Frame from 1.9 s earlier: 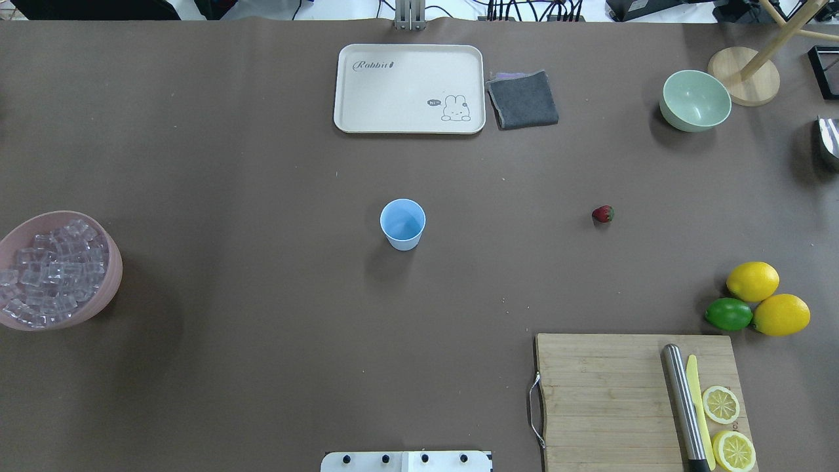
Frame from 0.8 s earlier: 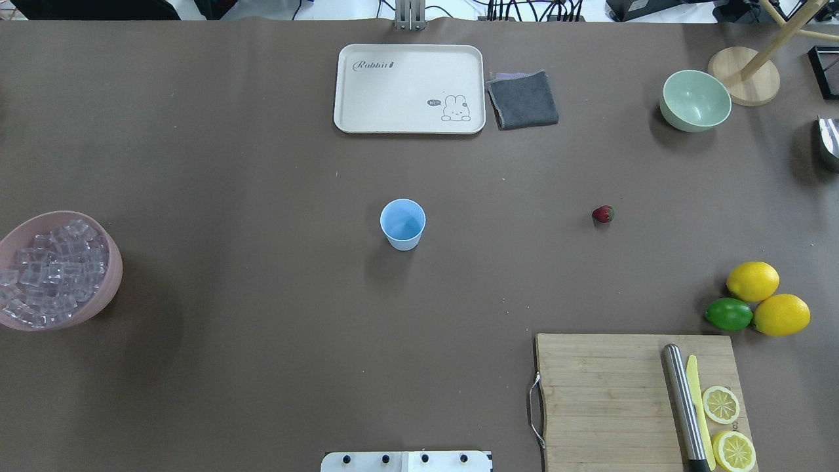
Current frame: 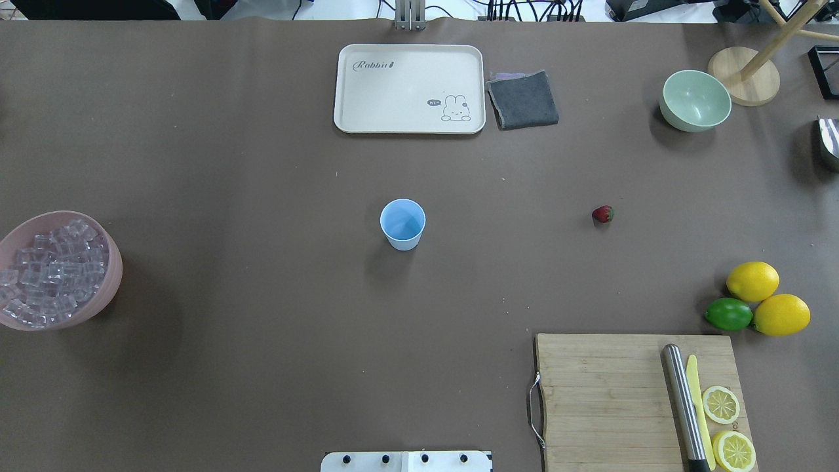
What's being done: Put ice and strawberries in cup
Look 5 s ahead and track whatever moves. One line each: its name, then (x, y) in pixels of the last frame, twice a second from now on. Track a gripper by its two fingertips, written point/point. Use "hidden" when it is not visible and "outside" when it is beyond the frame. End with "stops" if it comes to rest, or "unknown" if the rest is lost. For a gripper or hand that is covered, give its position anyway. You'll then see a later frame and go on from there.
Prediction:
robot's left gripper: outside outside outside/(6, 193) outside/(41, 230) (13, 234)/(61, 251) (30, 246)/(72, 263) (31, 251)/(70, 269) (36, 256)/(69, 272) (43, 258)/(74, 273) (49, 261)/(75, 274) (55, 266)/(72, 274)

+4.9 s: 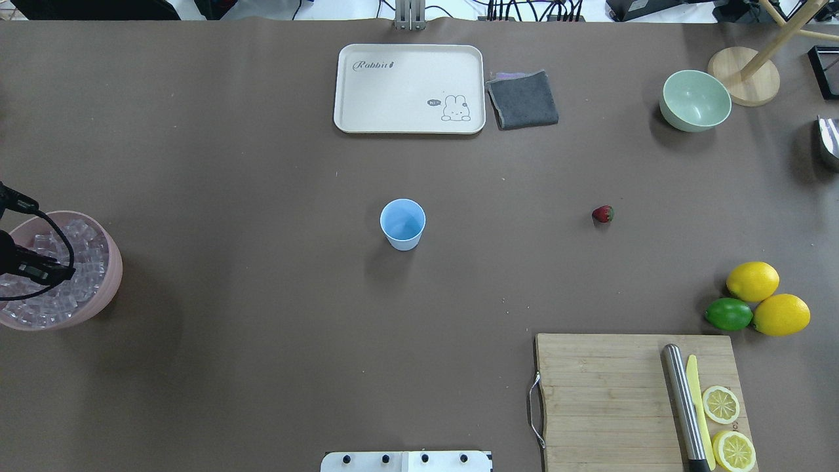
clear ice cube: (66, 278) (109, 241) (152, 204) (195, 167) (307, 183) (382, 202) (408, 215) (403, 223) (399, 231) stops
robot's left gripper: (54, 265)/(72, 274) (60, 252)/(77, 260) (77, 188)/(93, 194) (191, 158)/(208, 160) (308, 176)/(326, 175) (379, 199)/(398, 197) (394, 212)/(414, 209) (388, 212)/(421, 209) (324, 205)/(372, 201) (210, 197)/(262, 202) (76, 189)/(129, 207)

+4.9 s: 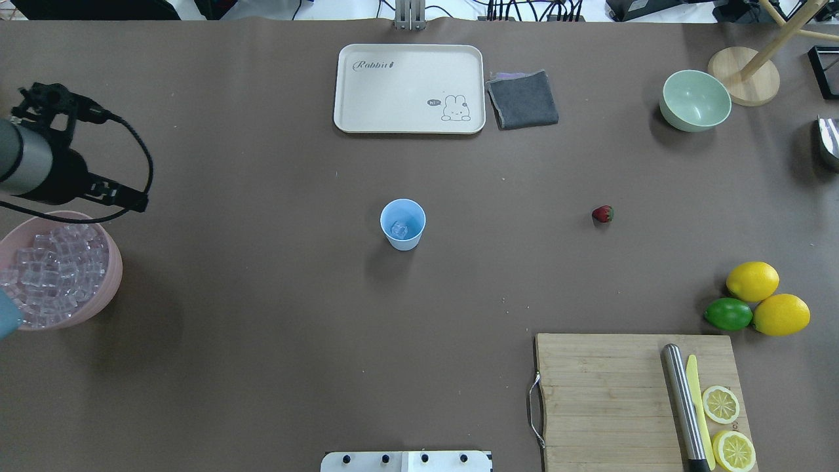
robot's left gripper: (97, 189)/(150, 205) (24, 206)/(76, 228) (24, 231)/(73, 252) (41, 250)/(89, 268) (24, 263)/(73, 281) (19, 267)/(68, 285) (27, 267)/(71, 283) (28, 268)/(71, 285) (31, 270)/(70, 285) (46, 274)/(63, 280) (50, 273)/(66, 280)

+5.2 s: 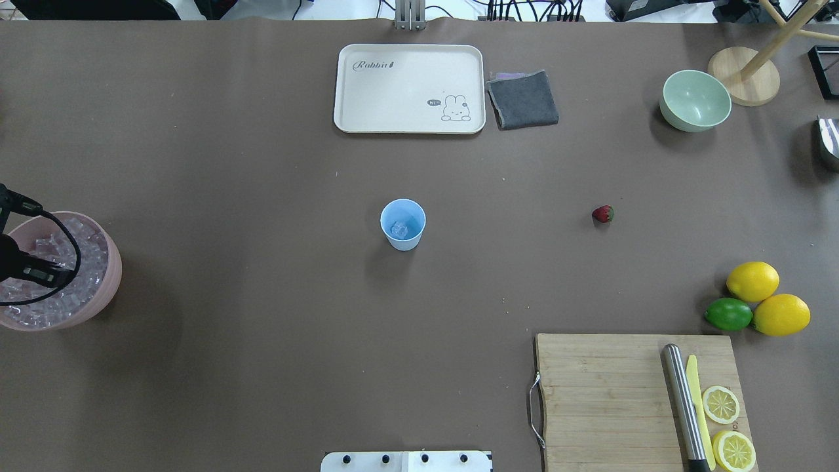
clear ice cube: (64, 283) (109, 236) (153, 188) (282, 194) (371, 201) (399, 211) (403, 225) stops
robot's left gripper: (55, 270)/(71, 277) (76, 232)/(91, 238) (142, 184)/(158, 187) (285, 189)/(301, 188) (367, 200)/(384, 198) (395, 212)/(412, 210) (388, 215)/(419, 212) (341, 209)/(388, 204) (226, 191)/(275, 194) (80, 184)/(131, 201) outside/(44, 236)

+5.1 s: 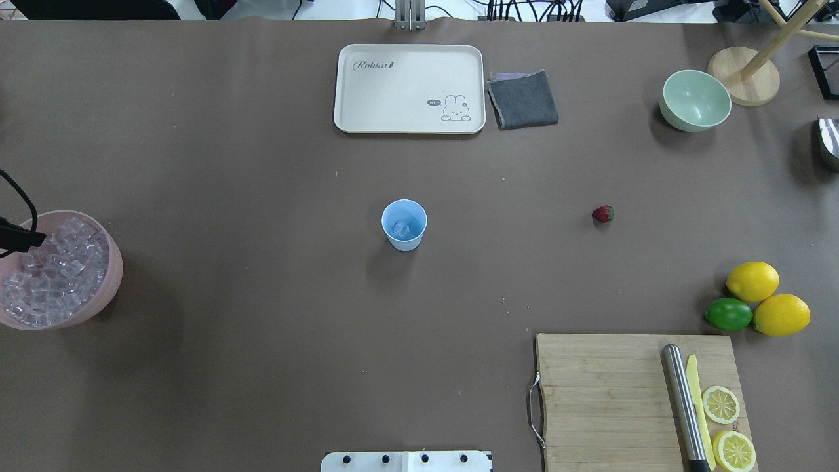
clear ice cube: (54, 295) (54, 295) (54, 295) (54, 295) (54, 295) (54, 295) (54, 295) (52, 294) (49, 290) (46, 281) (84, 264)
robot's left gripper: outside/(42, 239) (4, 227)/(47, 253) (21, 243)/(59, 271) (19, 250)/(56, 279) (30, 261)/(65, 290) (36, 268)/(62, 292) (33, 272)/(58, 295) (33, 276)/(54, 296) (38, 280)/(51, 292) (40, 277)/(52, 289) (42, 234)/(54, 244)

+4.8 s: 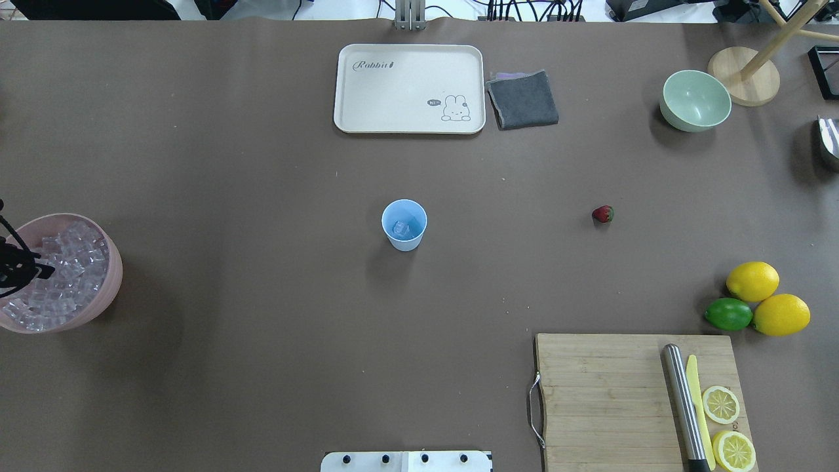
clear ice cube: (45, 275) (135, 250) (224, 224) (314, 198) (382, 209) (392, 210) (399, 211) (402, 219) stops
robot's left gripper: (38, 261)/(50, 272) (66, 195)/(78, 204) (179, 169)/(194, 172) (312, 194)/(329, 193) (376, 205)/(394, 203) (384, 208)/(402, 205) (388, 204)/(406, 201) (380, 205)/(413, 201) (305, 191)/(353, 188) (144, 163)/(195, 177) outside

